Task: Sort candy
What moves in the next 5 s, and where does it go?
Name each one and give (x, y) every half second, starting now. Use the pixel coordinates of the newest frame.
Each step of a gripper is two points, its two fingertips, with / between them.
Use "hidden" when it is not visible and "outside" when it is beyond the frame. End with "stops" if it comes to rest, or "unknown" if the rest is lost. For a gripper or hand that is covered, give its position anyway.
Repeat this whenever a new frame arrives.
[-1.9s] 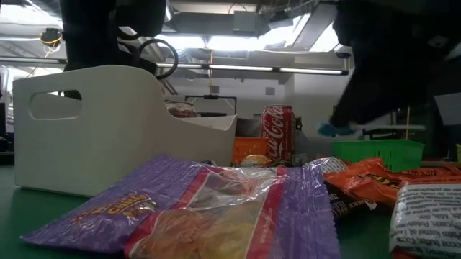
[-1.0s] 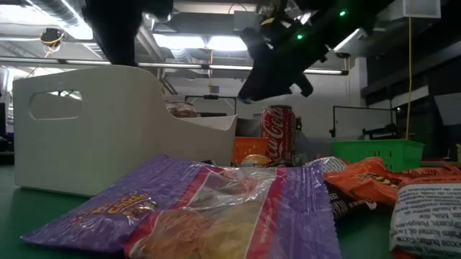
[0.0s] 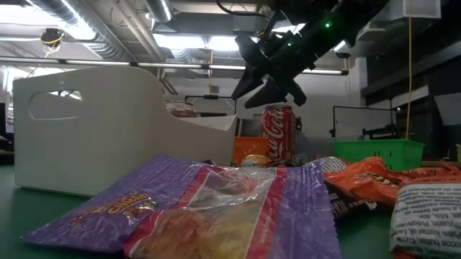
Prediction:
white plastic bin: (121, 131) (121, 131) (121, 131) (121, 131) (121, 131) (121, 131) (121, 131) (126, 132) (149, 137) (154, 137) (154, 137)
orange candy packet: hidden hidden hidden hidden hidden hidden hidden (32, 63) (127, 63) (182, 47) (216, 42)
robot's left gripper: outside outside outside outside outside outside outside (2, 104)/(1, 101) (134, 94)/(135, 92) (185, 61)/(187, 58) (227, 66)/(230, 64)
robot's right gripper: (233, 92)/(246, 100) (233, 92)/(246, 100) (232, 92)/(245, 101) (232, 92)/(244, 101) (231, 92)/(244, 101) (226, 90)/(236, 100) (221, 59)/(222, 79) (232, 32)/(229, 63) outside/(249, 45) (235, 7)/(237, 49) outside/(221, 31)

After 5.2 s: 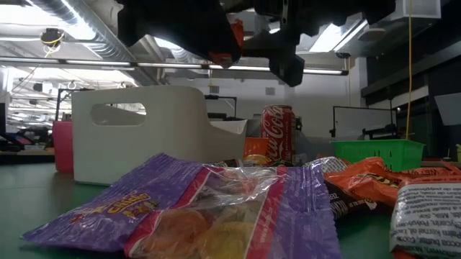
orange candy packet: (227, 43) (231, 44) (237, 43) (244, 42) (262, 55) (295, 91) (314, 117) hidden hidden hidden hidden
purple gummy candy bag: (202, 210) (202, 210) (202, 210) (202, 210) (202, 210) (202, 210) (202, 210) (202, 210) (220, 213) (214, 202) (209, 145)
robot's left gripper: (234, 62)/(237, 60) (238, 60)/(241, 58) (239, 62)/(243, 60) (239, 77)/(251, 70) (231, 82)/(249, 68) (222, 77)/(239, 60) (155, 68)/(146, 22) (151, 84)/(130, 40) (171, 228)/outside (161, 247)/(159, 253) (178, 86)/(178, 86)
robot's right gripper: (221, 11)/(226, 48) (225, 22)/(229, 50) (226, 34)/(227, 38) (226, 36)/(227, 39) (253, 28)/(254, 30) (302, 83)/(303, 83) (307, 104)/(308, 104) (305, 107)/(309, 107) (307, 110)/(313, 112) (310, 73)/(313, 82) (353, 32)/(348, 52)

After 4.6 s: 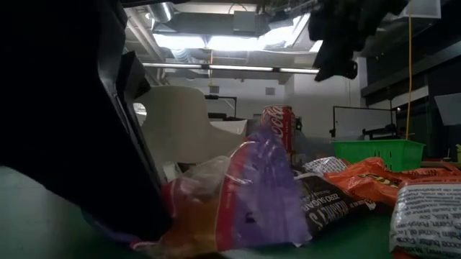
purple gummy candy bag: (212, 199) (208, 131) (205, 63) hidden hidden hidden hidden hidden hidden hidden hidden
orange Reese's packet: (382, 183) (382, 183) (382, 183) (382, 183) (382, 183) (381, 185) (380, 189) (388, 179) (380, 81) (337, 38) (314, 72)
brown Hershey's packet: (311, 206) (310, 207) (308, 207) (308, 207) (308, 207) (307, 208) (303, 209) stops
robot's left gripper: (157, 244)/(157, 245) (195, 29)/(195, 28) (198, 66)/(198, 66) (198, 87)/(204, 86) (198, 88)/(207, 86) (199, 88)/(207, 86) (199, 87)/(208, 86) (199, 87)/(207, 85) (196, 85)/(204, 83) (197, 73)/(204, 65) (155, 73)/(151, 53)
robot's right gripper: (314, 63)/(316, 75) (367, 26)/(360, 47) outside/(414, 19) outside/(460, 90) (447, 133)/(420, 157) (408, 146)/(392, 163) (413, 203)/(395, 210) (417, 208)/(412, 210) (413, 43)/(408, 51) (327, 34)/(326, 36) (314, 71)/(315, 71)

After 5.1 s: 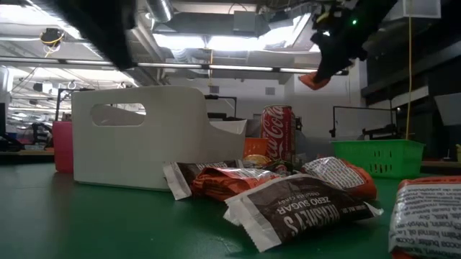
yellow candy packet: hidden hidden hidden hidden hidden hidden hidden hidden (36, 78) (62, 86) (104, 100)
robot's left gripper: (129, 71)/(119, 45) outside outside outside outside outside outside outside outside (131, 91)/(131, 91) (135, 92)/(135, 92)
robot's right gripper: (315, 75)/(317, 75) (317, 94)/(320, 94) (314, 102)/(322, 101) (314, 102)/(322, 101) (317, 104)/(324, 103) (317, 104)/(324, 103) (317, 104)/(324, 103) (319, 102)/(325, 104) (326, 86)/(325, 93) (340, 53)/(338, 70) (355, 67)/(355, 86)

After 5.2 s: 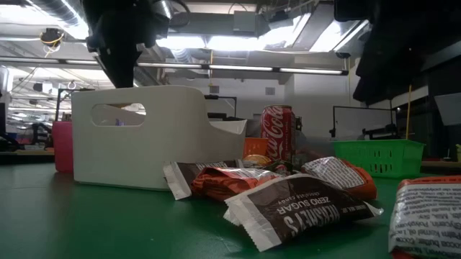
orange packet with white label: (339, 178) (339, 178) (339, 177) (339, 175) (339, 173) (331, 117) (314, 81) (314, 103) (317, 152) stops
robot's left gripper: (131, 98)/(131, 98) (131, 99)/(135, 101) (131, 99)/(136, 102) (132, 99)/(137, 102) (132, 99)/(137, 102) (134, 99)/(140, 101) (136, 99)/(142, 101) (102, 96)/(104, 95) outside outside outside
robot's right gripper: (358, 75)/(356, 96) (343, 110)/(346, 128) (322, 145)/(332, 160) (317, 185)/(329, 191) (324, 184)/(329, 187) (323, 86)/(324, 95) (302, 66)/(304, 70) (309, 93)/(313, 92) (311, 98)/(319, 97) stops

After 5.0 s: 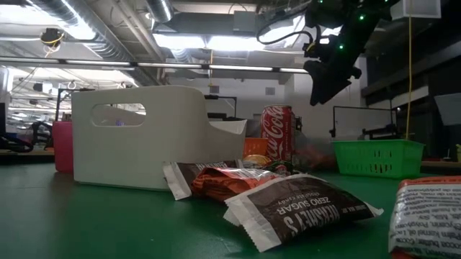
dark brown candy packet: hidden hidden hidden hidden hidden hidden hidden hidden (155, 59) (222, 57) (261, 54)
robot's left gripper: outside outside outside outside outside outside outside outside (130, 73)/(136, 61) (231, 62)/(240, 54) (261, 57)/(270, 49)
robot's right gripper: (311, 98)/(320, 97) (313, 99)/(322, 98) (313, 99)/(322, 98) (313, 99)/(322, 98) (312, 100)/(321, 99) (311, 101)/(320, 101) (310, 95)/(315, 102) (331, 72)/(329, 88) outside/(311, 18) outside/(290, 14) (271, 8)/(276, 40)

